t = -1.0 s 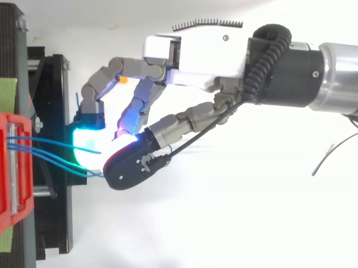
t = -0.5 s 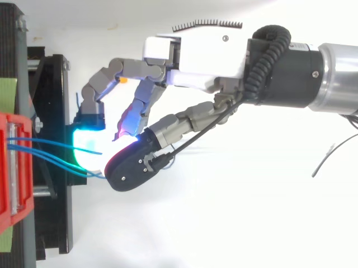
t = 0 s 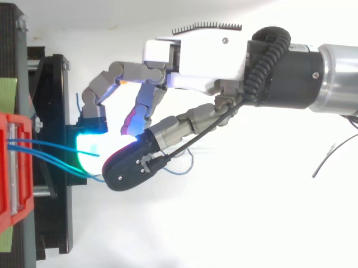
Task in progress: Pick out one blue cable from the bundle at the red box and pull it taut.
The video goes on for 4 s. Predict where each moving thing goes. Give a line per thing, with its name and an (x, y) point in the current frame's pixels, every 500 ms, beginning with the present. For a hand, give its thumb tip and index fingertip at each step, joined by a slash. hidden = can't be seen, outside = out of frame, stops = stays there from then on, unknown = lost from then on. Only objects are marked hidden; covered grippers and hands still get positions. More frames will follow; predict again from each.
blue cable: (103, 156) (115, 160) (120, 165) (137, 158) (152, 159) (151, 163) stops
blue cable: (79, 169) (80, 174) (83, 184) (96, 176) (101, 168) stops
blue cable: (69, 171) (69, 174) (71, 182) (81, 181) (86, 174) stops
robot hand: (107, 178)/(97, 173) (109, 183)/(101, 176) (119, 188)/(110, 182) (161, 182)/(146, 175) (193, 185)/(177, 177) (194, 192)/(176, 184) stops

